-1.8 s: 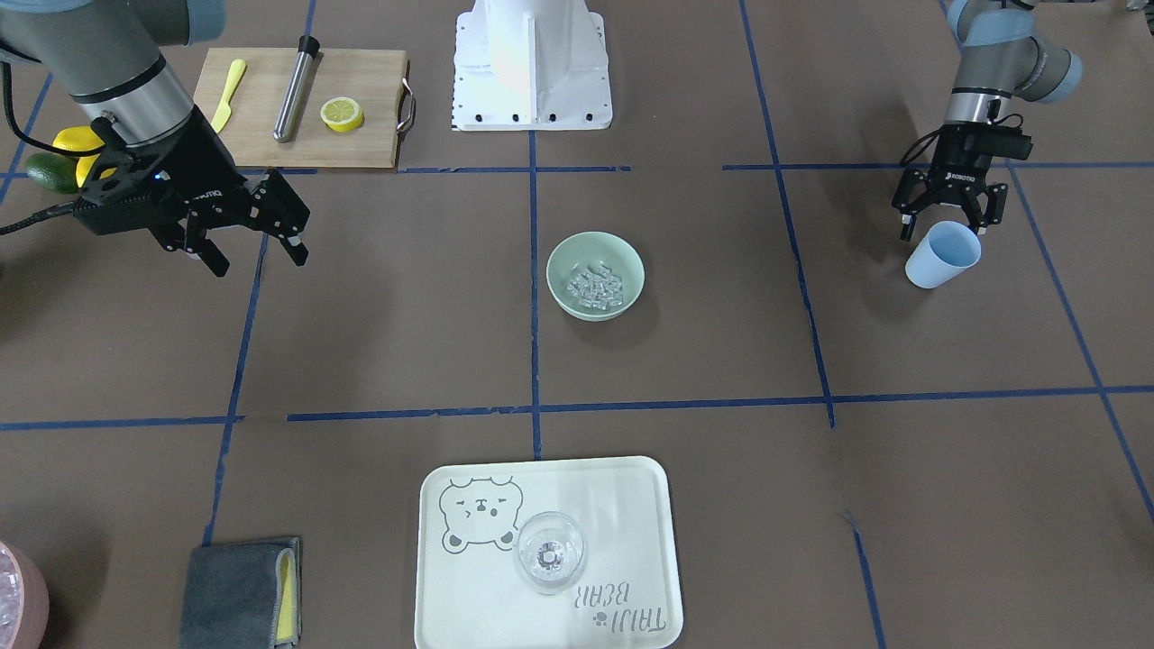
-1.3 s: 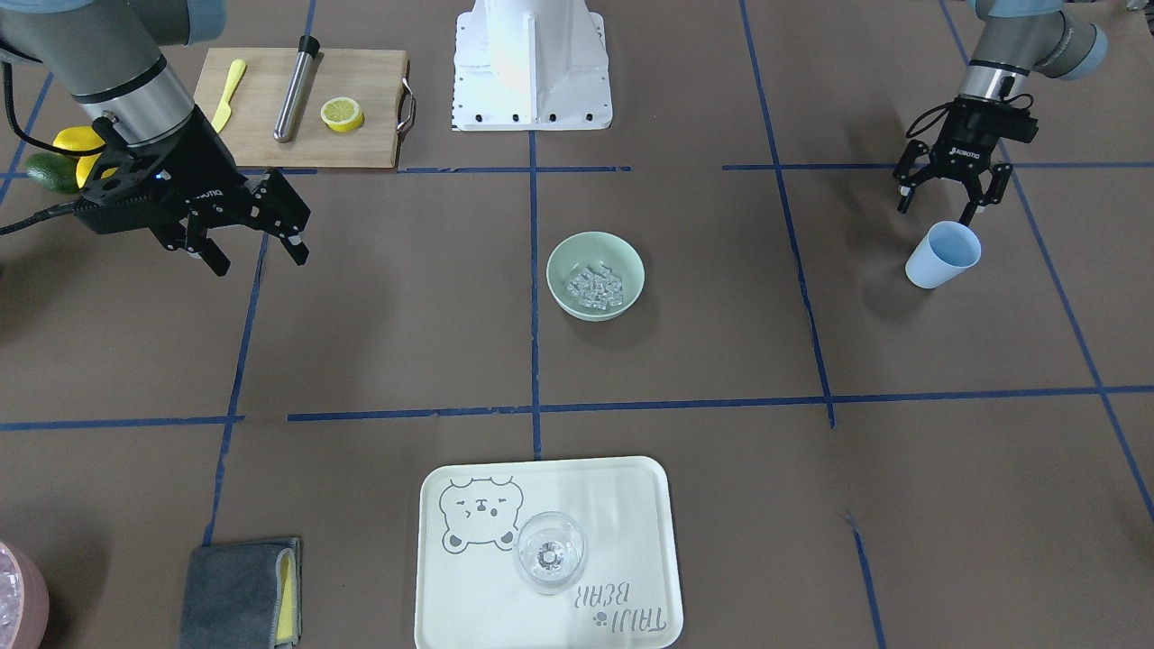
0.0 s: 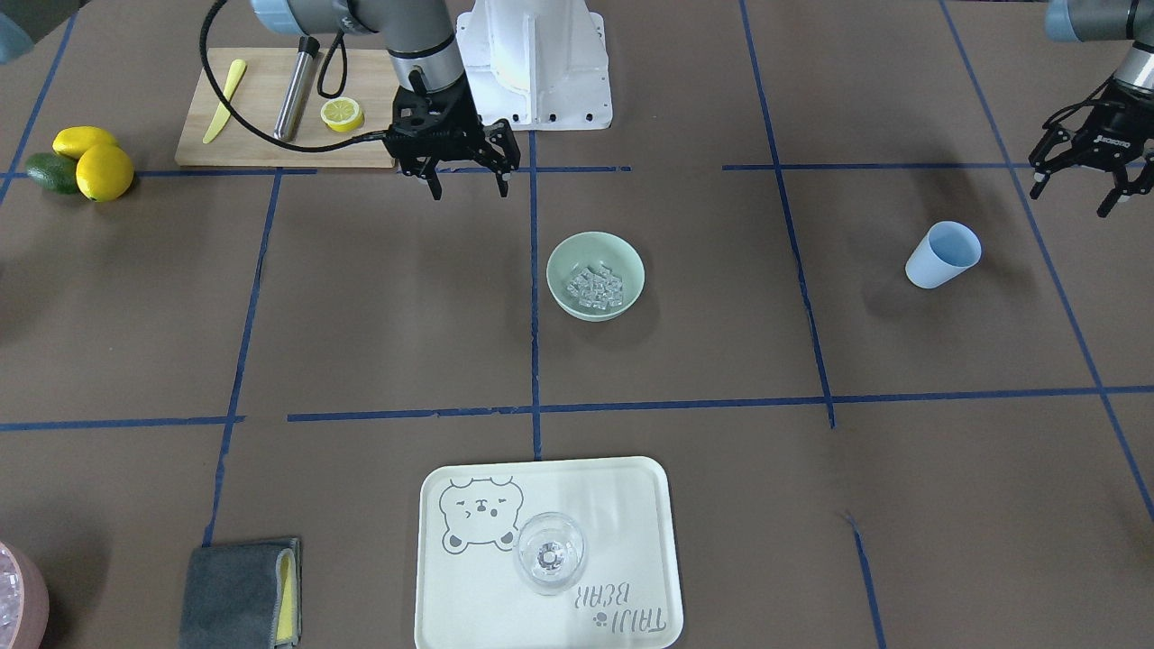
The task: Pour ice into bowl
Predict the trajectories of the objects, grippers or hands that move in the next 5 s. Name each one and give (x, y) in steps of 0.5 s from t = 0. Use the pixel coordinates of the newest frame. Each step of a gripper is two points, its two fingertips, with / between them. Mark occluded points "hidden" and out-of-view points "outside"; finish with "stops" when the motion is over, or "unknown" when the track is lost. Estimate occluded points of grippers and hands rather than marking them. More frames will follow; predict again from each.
green bowl of ice: (595, 276) (595, 276) (595, 276) (595, 276) (595, 276) (598, 277) (599, 277) (560, 275) (489, 279) (369, 290) (250, 302)
robot's left gripper: (1097, 215)/(1034, 198) (1131, 247)/(1067, 234) (1135, 252)/(1070, 240) stops
robot's right gripper: (501, 194)/(440, 198) (546, 221)/(485, 223) (570, 260)/(510, 259) (580, 276)/(525, 276) (565, 279)/(539, 278) (554, 281)/(546, 281) (555, 276)/(552, 276) (544, 270)/(541, 270) (440, 284)/(437, 284) (316, 306)/(313, 306) (193, 309)/(190, 309)

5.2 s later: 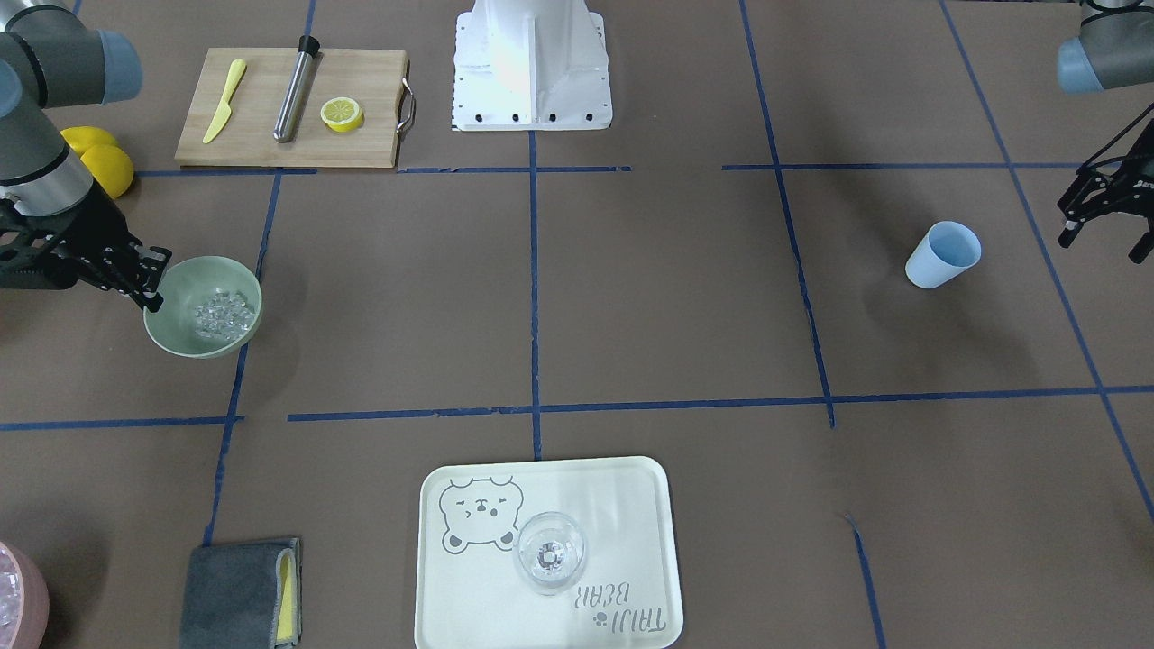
green bowl of ice: (202, 306) (183, 305) (165, 303) (150, 302) stops
robot's left gripper: (1132, 261)/(1065, 246) (1132, 263)/(1065, 248) (1132, 263)/(1065, 247) (1132, 262)/(1065, 247) (1132, 262)/(1065, 247) (1140, 273)/(1074, 258) outside outside outside stops
robot's right gripper: (157, 307)/(154, 307) (121, 308)/(118, 308) (112, 300)/(109, 300) (104, 302)/(101, 302) (117, 302)/(78, 302) (40, 304)/outside outside outside outside outside outside

